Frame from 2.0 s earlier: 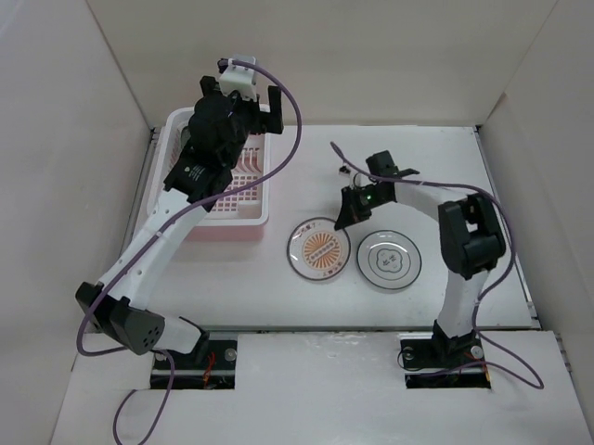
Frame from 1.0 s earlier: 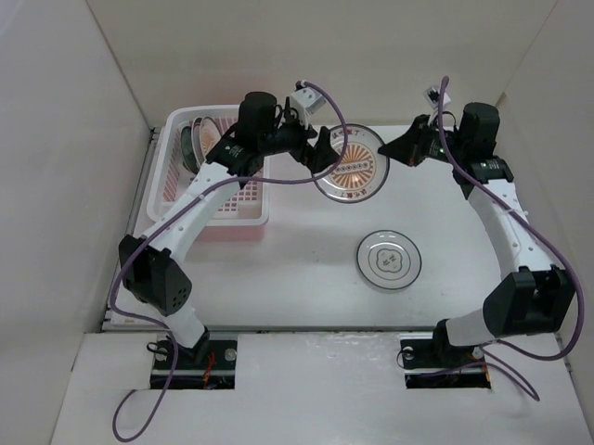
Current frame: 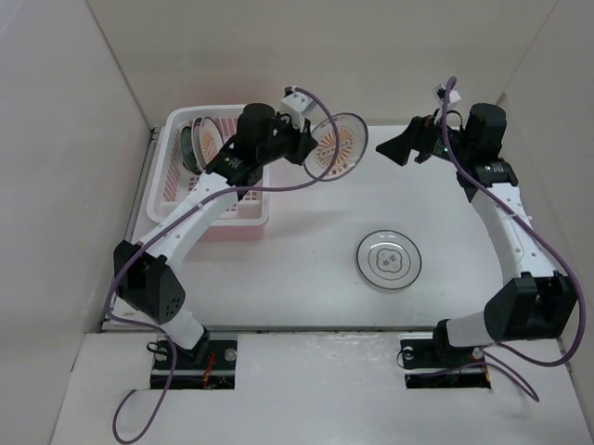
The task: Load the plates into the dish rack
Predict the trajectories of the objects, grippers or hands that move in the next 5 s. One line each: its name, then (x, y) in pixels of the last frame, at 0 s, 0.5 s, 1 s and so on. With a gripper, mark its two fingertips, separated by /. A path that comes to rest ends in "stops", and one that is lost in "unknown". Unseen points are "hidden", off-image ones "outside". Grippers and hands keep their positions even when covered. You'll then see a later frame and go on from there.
plate with orange sunburst pattern: (335, 146) (235, 93) (217, 112) (222, 134) (226, 143) (228, 145) (228, 146) (228, 146) hidden (228, 146) (228, 146)
robot's left gripper: (314, 140)/(316, 141) (220, 110)/(223, 110) (204, 125)/(206, 125) (219, 137)/(221, 137) (218, 140)/(220, 139) (220, 145)/(222, 145) (221, 149)/(224, 149) (216, 150)/(232, 150) (204, 129)/(239, 128) (304, 121)/(341, 135) (347, 188)/(371, 204)
robot's right gripper: (377, 146)/(395, 139) (379, 146)/(400, 145) (372, 149)/(392, 147) (370, 150)/(390, 148) (370, 150)/(390, 148) (370, 151)/(390, 148) (369, 151)/(389, 148) (369, 151)/(389, 149) (368, 153)/(387, 151) (405, 135)/(434, 129) (470, 157)/(511, 144)

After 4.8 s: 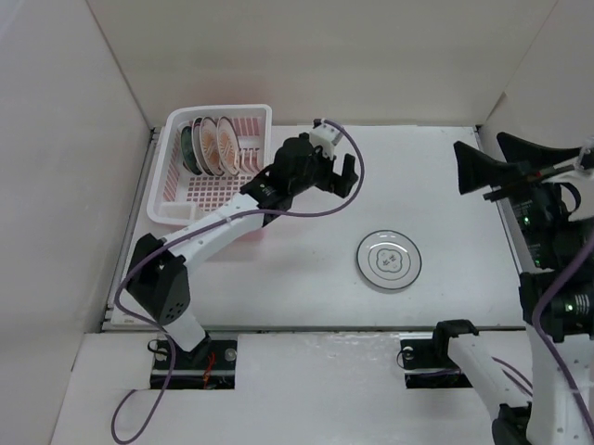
white plate with dark line pattern: (389, 260) (389, 260) (389, 260) (389, 260) (393, 264) (386, 256) (348, 155) hidden hidden hidden hidden
robot's left gripper: (328, 161)/(358, 177) (352, 217)/(373, 230) (362, 231)/(377, 239) (366, 240)/(376, 246) (370, 248)/(371, 249) (365, 237)/(367, 237) (320, 135)/(322, 135) (229, 102)/(231, 102) (227, 114)/(228, 114) (225, 121)/(226, 121) (229, 127)/(230, 127)
robot's right gripper: (460, 137)/(500, 129) (475, 183)/(517, 160) (468, 196)/(507, 167) (467, 202)/(505, 170) (467, 203)/(505, 170) (468, 203)/(506, 170) (449, 176)/(485, 153) (394, 147)/(425, 138) (390, 144)/(419, 135) stops

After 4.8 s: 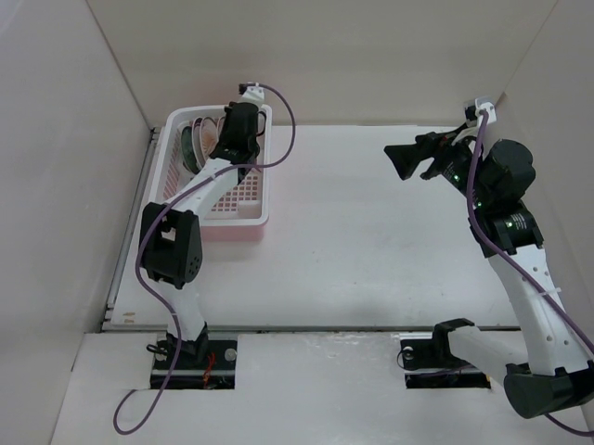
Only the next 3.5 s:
robot's left gripper: (226, 123)/(228, 124) (230, 132)/(232, 132) (228, 141)/(233, 141) (228, 145)/(238, 147) (221, 143)/(247, 149) (203, 98)/(247, 98) (123, 179)/(167, 163) (143, 204)/(185, 195)
robot's right gripper: (387, 145)/(416, 135) (387, 145)/(415, 136) (387, 146)/(416, 136) (387, 147)/(416, 136) (387, 147)/(415, 136) (384, 147)/(412, 137) (397, 149)/(433, 143) (421, 179)/(459, 176)

